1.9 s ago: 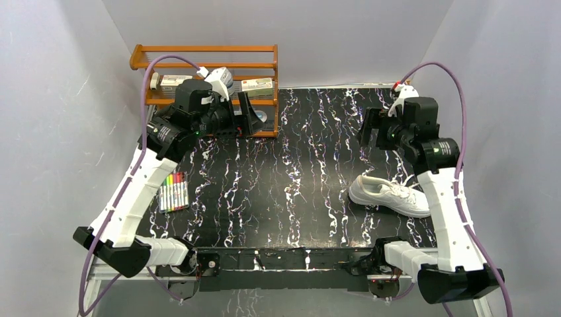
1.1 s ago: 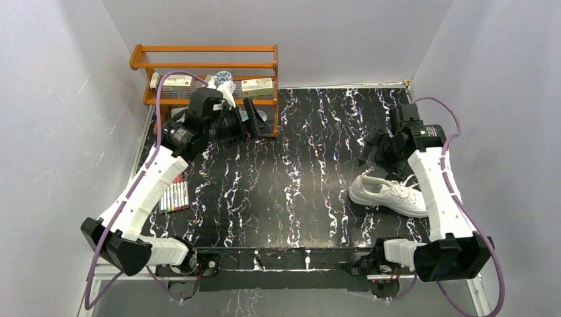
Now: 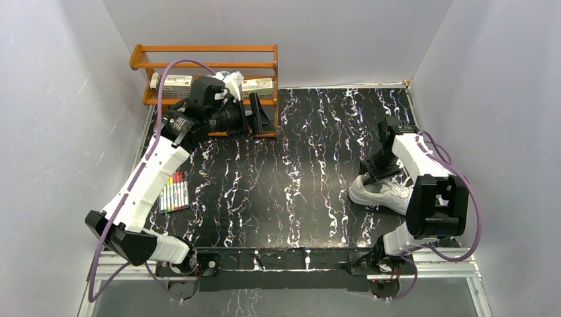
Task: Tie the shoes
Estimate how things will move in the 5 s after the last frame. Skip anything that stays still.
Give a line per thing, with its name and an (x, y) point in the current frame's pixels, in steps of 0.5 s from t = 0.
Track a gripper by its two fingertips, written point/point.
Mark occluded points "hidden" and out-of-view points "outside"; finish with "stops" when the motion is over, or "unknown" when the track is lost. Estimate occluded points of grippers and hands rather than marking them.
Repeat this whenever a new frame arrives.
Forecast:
white lace-up sneaker: (389, 196) (377, 178) (320, 182) (300, 196) (299, 196) (298, 196) (298, 196) (299, 196) (300, 194) (298, 194) (304, 191)
robot's left gripper: (255, 133)/(275, 128) (255, 131)/(275, 124) (251, 129)/(272, 122) (249, 144)/(269, 136) (258, 174)/(276, 164) (270, 194)/(284, 179) (278, 188)/(285, 170) (284, 184)/(286, 175) (284, 172)/(284, 171) (284, 157)/(288, 151) (273, 185)/(281, 172)
robot's right gripper: (362, 176)/(366, 184) (349, 177)/(350, 178) (298, 198)/(300, 198) (304, 219)/(306, 218) (293, 198)/(309, 194) (307, 206)/(321, 203) (306, 207)/(314, 205) (309, 207)/(315, 206) stops

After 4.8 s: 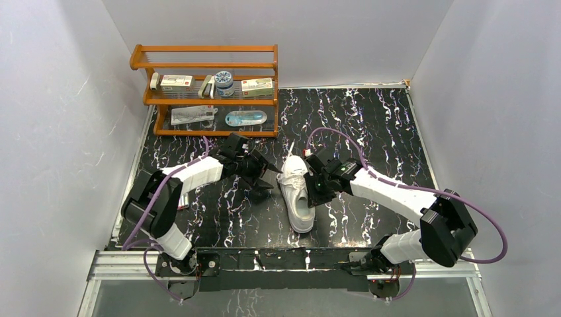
white lace-up sneaker: (297, 194) (313, 189) (319, 190) (319, 187) (292, 174) (287, 174) (300, 182) (303, 186) stops
robot's left gripper: (274, 185)/(281, 172) (273, 183)/(285, 165) (277, 183)/(290, 166) (280, 185)/(293, 169) (260, 149)/(276, 137) (221, 125)/(241, 113) (243, 165)/(261, 151) (247, 180)/(264, 167) (249, 190)/(267, 181) (232, 191)/(252, 181) (221, 199)/(243, 189)
robot's right gripper: (310, 205)/(312, 204) (329, 191)/(331, 191) (327, 206)/(338, 204) (331, 202)/(333, 202) (306, 180)/(306, 180) (291, 176)/(291, 176) (316, 195)/(316, 195) (304, 197)/(323, 192) (304, 171)/(320, 165) (272, 175)/(279, 166) (275, 179)/(278, 168)

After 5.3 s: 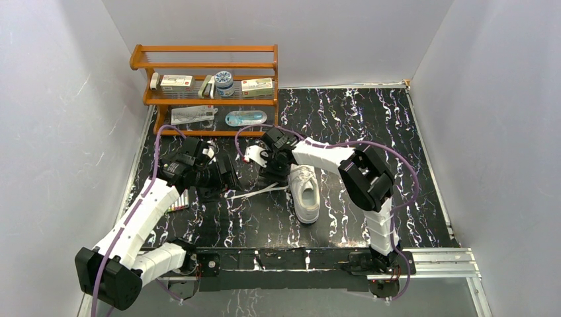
robot's left gripper: (221, 198)/(242, 188) (221, 196)/(243, 186) (222, 193)/(243, 183) (222, 189)/(243, 180) (234, 182)/(253, 173) (248, 187)/(268, 184) (255, 181)/(272, 190) (269, 183)/(283, 194) (282, 179)/(291, 191) (291, 186)/(291, 187) (286, 180)/(286, 181)
robot's right gripper: (278, 181)/(280, 170) (278, 183)/(280, 171) (281, 183)/(283, 169) (280, 178)/(280, 178) (287, 146)/(287, 146) (304, 139)/(304, 139) (305, 138)/(305, 138) (328, 150)/(328, 150) (328, 154)/(328, 154) (335, 160)/(335, 160) (348, 190)/(353, 191)

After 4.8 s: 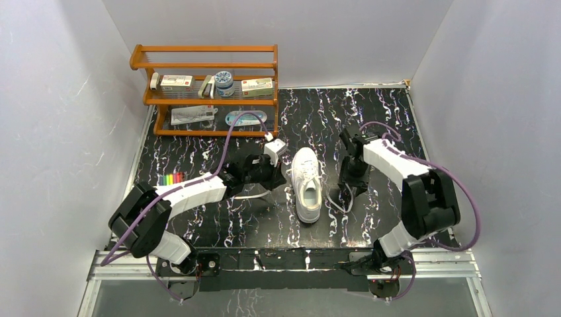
robot's left gripper: (286, 180)/(286, 181) (283, 187)/(283, 187) (285, 185)/(286, 186) (286, 185)/(287, 185) (296, 170)/(296, 171) (303, 168)/(303, 169) (308, 168)/(309, 169) stops
robot's right gripper: (344, 191)/(356, 194) (333, 186)/(344, 178) (331, 211)/(337, 199) (338, 193)/(338, 193) (323, 167)/(323, 167) (314, 164)/(314, 164) (314, 163)/(314, 163) (317, 161)/(317, 161) (312, 168)/(312, 168) stops

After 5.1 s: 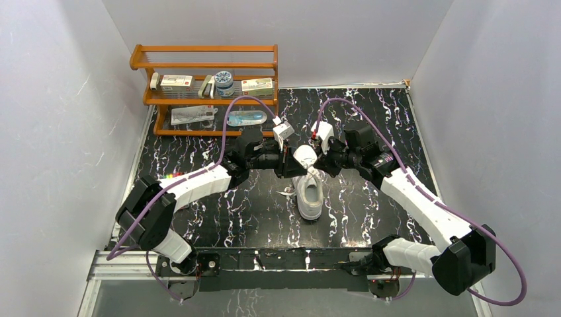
robot's right gripper: (314, 165)/(314, 165) (310, 166)/(310, 166) (310, 166)/(310, 166) (314, 165)/(314, 165) (317, 148)/(317, 148) (317, 161)/(317, 161) (315, 168)/(315, 168) (314, 171)/(314, 171) (314, 172)/(314, 172) (311, 172)/(311, 172) (307, 166)/(307, 166)

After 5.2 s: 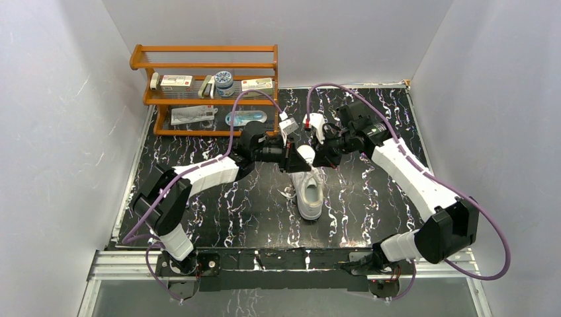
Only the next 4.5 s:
robot's right gripper: (313, 164)/(313, 164) (321, 174)/(323, 172) (328, 170)/(334, 164) (332, 185)/(337, 179) (330, 181)/(330, 181) (321, 173)/(321, 173) (318, 167)/(318, 167) (315, 165)/(315, 165) stops

